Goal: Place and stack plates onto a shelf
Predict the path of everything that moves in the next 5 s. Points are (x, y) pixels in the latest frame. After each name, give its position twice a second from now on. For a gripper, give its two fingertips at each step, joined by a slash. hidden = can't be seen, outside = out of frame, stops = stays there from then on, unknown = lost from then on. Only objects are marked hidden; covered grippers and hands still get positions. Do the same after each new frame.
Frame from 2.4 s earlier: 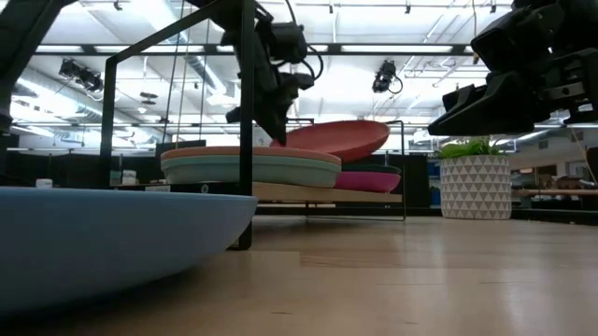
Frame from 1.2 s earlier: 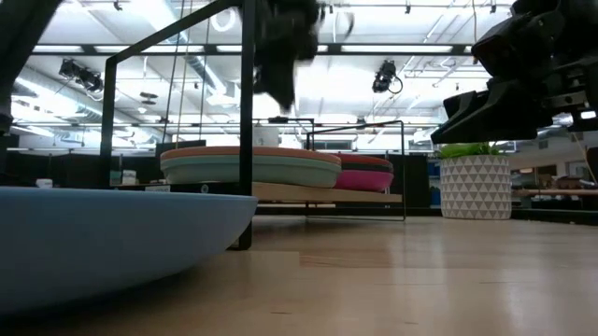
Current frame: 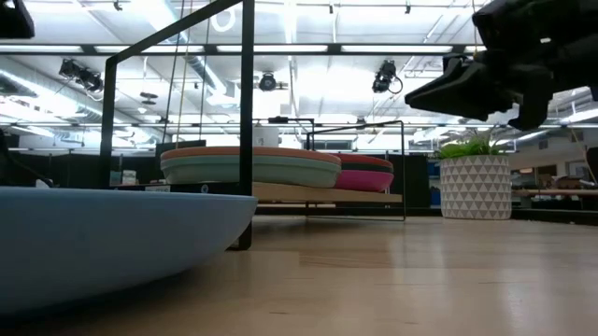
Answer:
blue plate: (93, 243) (93, 243) (93, 243) (93, 243) (98, 243) (157, 107) (292, 16) (346, 37) (342, 92) (339, 147) (338, 158)
robot's left gripper: outside outside outside outside outside outside outside outside (318, 103)/(318, 103) (322, 129)/(318, 130) (314, 135)/(308, 136)
robot's right gripper: (407, 104)/(404, 101) (398, 103)/(395, 101) (396, 105)/(393, 103) (396, 102)/(393, 100) (396, 102)/(393, 100) (396, 100)/(393, 98) (396, 115)/(394, 113) (407, 125)/(404, 123) (423, 130)/(418, 129) (441, 135)/(433, 134) (538, 127)/(517, 131)

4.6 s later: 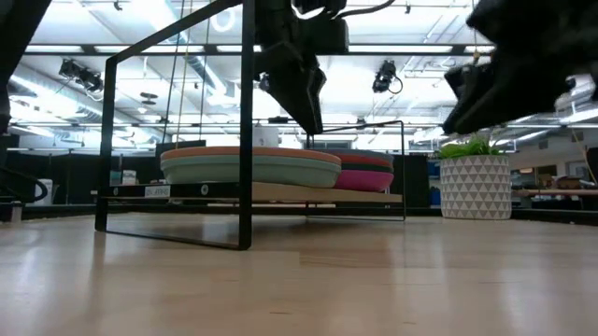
peach plate: hidden hidden hidden hidden (521, 39) (507, 44) (477, 32) (448, 13) (410, 7) (347, 7) (300, 16)
robot's left gripper: (320, 131)/(315, 132) (308, 133)/(303, 134) (286, 86)/(284, 85) (277, 69)/(272, 67) (307, 32)/(297, 39) (369, 34)/(355, 65) (383, 4)/(369, 41) outside outside outside outside
robot's right gripper: (452, 134)/(442, 133) (579, 131)/(551, 137) outside outside (522, 117)/(522, 117) (481, 115)/(481, 115) (453, 93)/(453, 94) (428, 73)/(428, 76) (408, 34)/(408, 47) outside outside

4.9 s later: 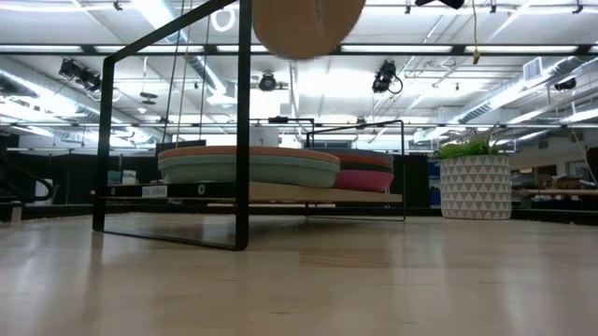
peach plate: (309, 7) (263, 50) (271, 22) (288, 17) (314, 8) (334, 30) (332, 56) (293, 73) (272, 97) (271, 121) (250, 147)
robot's left gripper: outside (267, 22)/(267, 21) outside outside outside outside outside outside outside outside outside
robot's right gripper: outside/(416, 2) outside (394, 10)/(384, 3) (357, 5)/outside outside (346, 25)/(344, 18) (366, 40)/(359, 33) (309, 85)/(305, 76) (294, 104)/(289, 92) (321, 117)/(305, 92) (321, 128)/(304, 110)

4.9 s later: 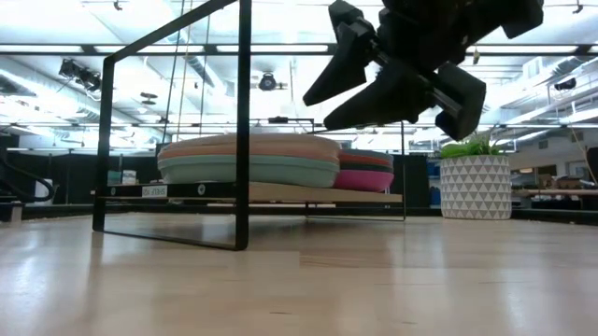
peach plate: hidden hidden hidden hidden hidden hidden (51, 98) hidden hidden hidden (249, 134)
robot's left gripper: outside outside outside outside outside outside outside outside outside (261, 20)/(261, 18) (245, 41)/(245, 36)
robot's right gripper: (323, 124)/(306, 103) (341, 106)/(327, 88) (422, 78)/(407, 73) (415, 97)/(405, 88) (396, 92)/(389, 83) (386, 94)/(378, 86) (386, 96)/(377, 87) (392, 96)/(385, 86) (420, 81)/(413, 76) stops

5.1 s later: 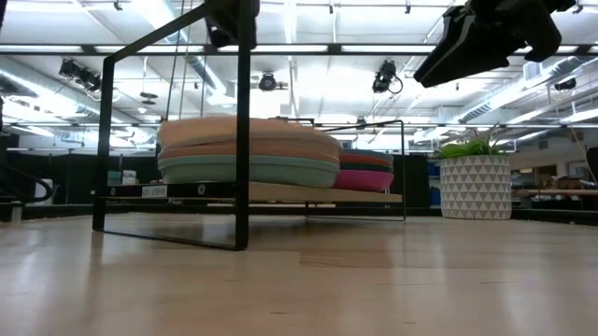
robot's left gripper: (248, 45)/(248, 33) (275, 53)/(272, 43) (239, 61)/(235, 53) (200, 66)/(196, 58) (177, 93)/(173, 88) (168, 118)/(165, 115) (169, 109)/(167, 106) stops
robot's right gripper: (422, 85)/(415, 80) (432, 100)/(425, 95) (441, 91)/(434, 91) (448, 78)/(441, 80) (451, 63)/(447, 66) (453, 89)/(452, 93) (456, 73)/(453, 79) (456, 60)/(454, 66) stops

